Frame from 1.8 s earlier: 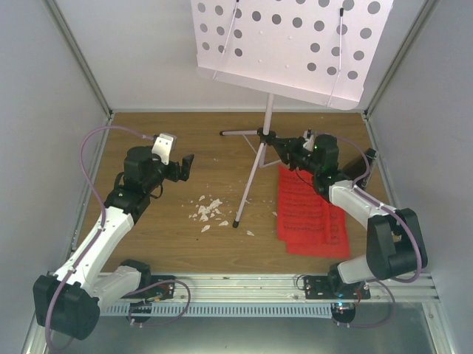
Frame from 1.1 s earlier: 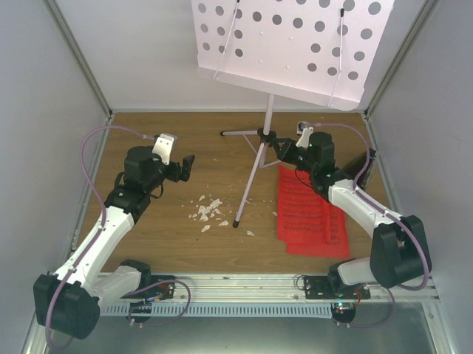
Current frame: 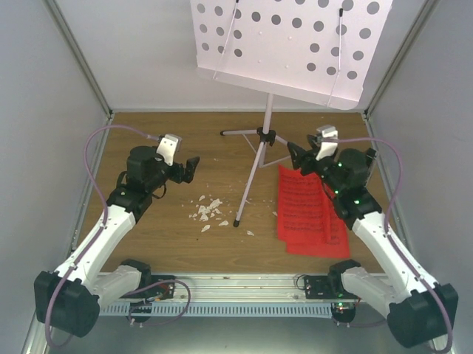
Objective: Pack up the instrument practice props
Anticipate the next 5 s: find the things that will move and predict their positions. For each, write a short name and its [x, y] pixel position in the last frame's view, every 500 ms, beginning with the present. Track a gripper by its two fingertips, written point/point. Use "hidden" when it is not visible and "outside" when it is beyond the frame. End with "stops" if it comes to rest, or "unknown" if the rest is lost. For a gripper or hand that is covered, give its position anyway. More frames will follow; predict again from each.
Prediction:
pale pink music stand: [282, 75] [282, 75] [282, 75] [282, 75] [282, 75] [282, 75] [273, 78] [251, 81] [222, 87] [217, 93] [218, 99]
robot's left gripper: [173, 148]/[199, 159] [215, 155]/[229, 164] [242, 162]/[252, 169] [251, 156]/[260, 161] [253, 156]/[262, 161] [258, 160]/[261, 162] [256, 160]/[259, 162] [246, 157]/[249, 159] [228, 155]/[231, 157] [219, 166]/[222, 168] [219, 176]/[222, 178]
robot's right gripper: [289, 143]/[308, 137] [293, 123]/[303, 117] [278, 94]/[283, 86] [269, 91]/[271, 84] [263, 93]/[265, 87] [263, 92]/[264, 87] [259, 95]/[261, 90] [241, 103]/[243, 98] [217, 117]/[218, 112] [209, 132]/[210, 126] [209, 135]/[211, 132]

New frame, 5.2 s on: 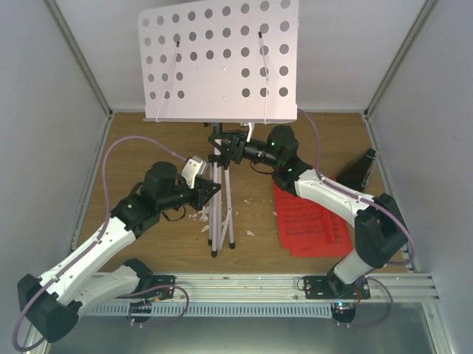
pale pink music stand: [219, 100] [224, 124] [222, 143] [219, 158] [218, 163] [221, 166] [225, 172] stops
robot's left gripper: [216, 183]/[219, 185] [213, 198]/[215, 198] [211, 206]/[214, 206] [211, 212]/[214, 212] [212, 214]/[215, 213] [212, 211]/[215, 210] [216, 211]/[219, 210] [220, 198]/[230, 198] [210, 216]/[224, 216] [208, 233]/[221, 231] [210, 236]/[221, 234]
robot's right gripper: [209, 139]/[211, 137] [213, 156]/[215, 156] [210, 169]/[213, 171] [210, 180]/[213, 182] [211, 182]/[215, 184] [214, 184]/[223, 186] [220, 175]/[233, 172] [242, 177]/[259, 172] [242, 193]/[255, 191] [234, 215]/[243, 214] [230, 219]/[236, 218]

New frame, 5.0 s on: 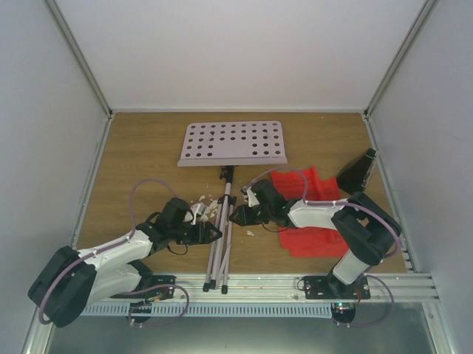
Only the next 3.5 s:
pale pink music stand: [228, 173] [228, 173] [227, 169] [231, 159] stops
robot's left gripper: [210, 236]/[221, 235] [217, 234]/[223, 234] [226, 232]/[231, 232] [234, 218]/[239, 217] [227, 207]/[241, 207] [190, 164]/[209, 163] [129, 172]/[155, 165] unknown
robot's right gripper: [230, 219]/[237, 218] [231, 218]/[232, 218] [230, 205]/[231, 205] [236, 191]/[236, 191] [241, 184]/[252, 183] [293, 158]/[316, 157] [327, 168]/[354, 169] unknown

